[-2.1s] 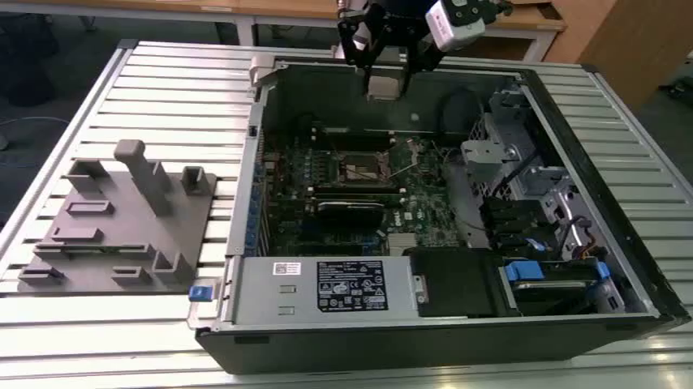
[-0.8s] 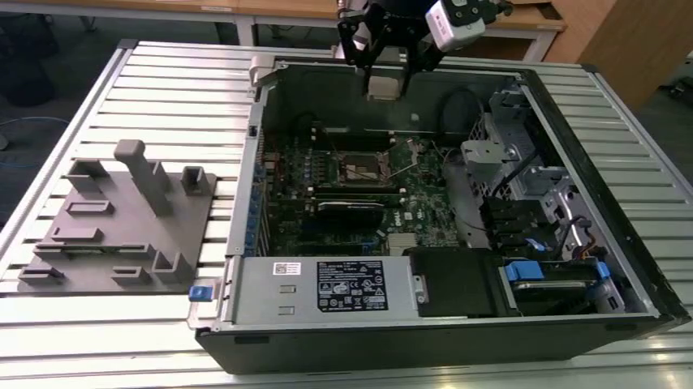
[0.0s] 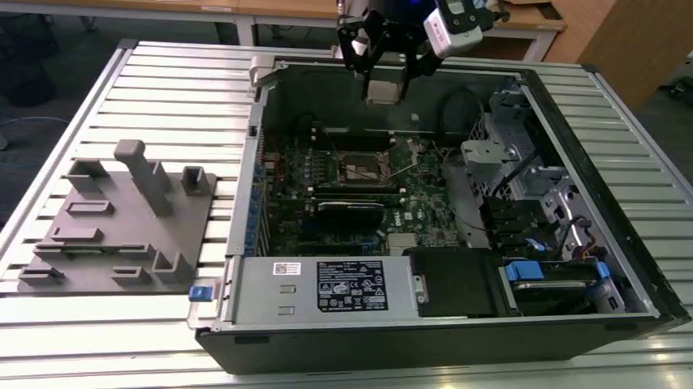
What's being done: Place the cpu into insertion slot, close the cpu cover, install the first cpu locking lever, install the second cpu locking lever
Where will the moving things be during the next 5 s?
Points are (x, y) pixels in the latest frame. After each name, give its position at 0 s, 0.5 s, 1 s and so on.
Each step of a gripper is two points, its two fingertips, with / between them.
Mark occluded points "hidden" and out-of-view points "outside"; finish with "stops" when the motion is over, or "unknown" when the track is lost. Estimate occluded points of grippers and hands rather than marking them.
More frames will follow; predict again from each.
silver square CPU: (382, 93) (382, 94) (382, 96) (381, 97) (381, 98) (381, 100) (380, 102) (380, 103) (380, 106) (379, 109) (379, 112)
gripper: (396, 106)/(365, 105) (396, 107)/(365, 106) (396, 108)/(365, 107) (395, 110)/(365, 109) (395, 112)/(365, 110) (395, 113)/(364, 112) (394, 116)/(364, 114) (394, 116)/(364, 115) (393, 121)/(363, 120) stops

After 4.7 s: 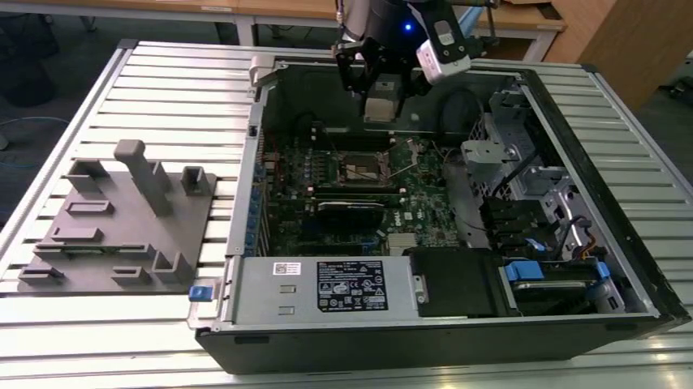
silver square CPU: (379, 110) (379, 113) (378, 115) (378, 116) (377, 119) (377, 120) (377, 121) stops
gripper: (393, 123)/(363, 122) (392, 126)/(363, 125) (392, 126)/(363, 125) (391, 129)/(362, 128) (391, 129)/(362, 128) (391, 132)/(362, 131) (391, 132)/(362, 131) (390, 134)/(361, 133) stops

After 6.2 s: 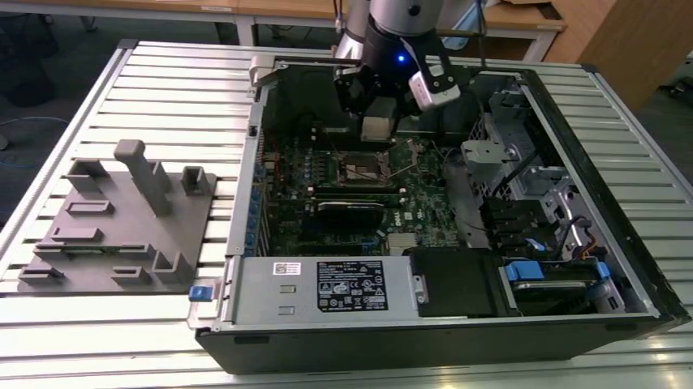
silver square CPU: (376, 129) (376, 131) (376, 134) (376, 136) (376, 139) (375, 141) (375, 142) (375, 144) stops
gripper: (389, 140)/(361, 139) (388, 143)/(360, 142) (389, 146)/(361, 145) (389, 148)/(361, 148) (388, 149)/(361, 149) (388, 152)/(361, 152) (388, 153)/(361, 153) stops

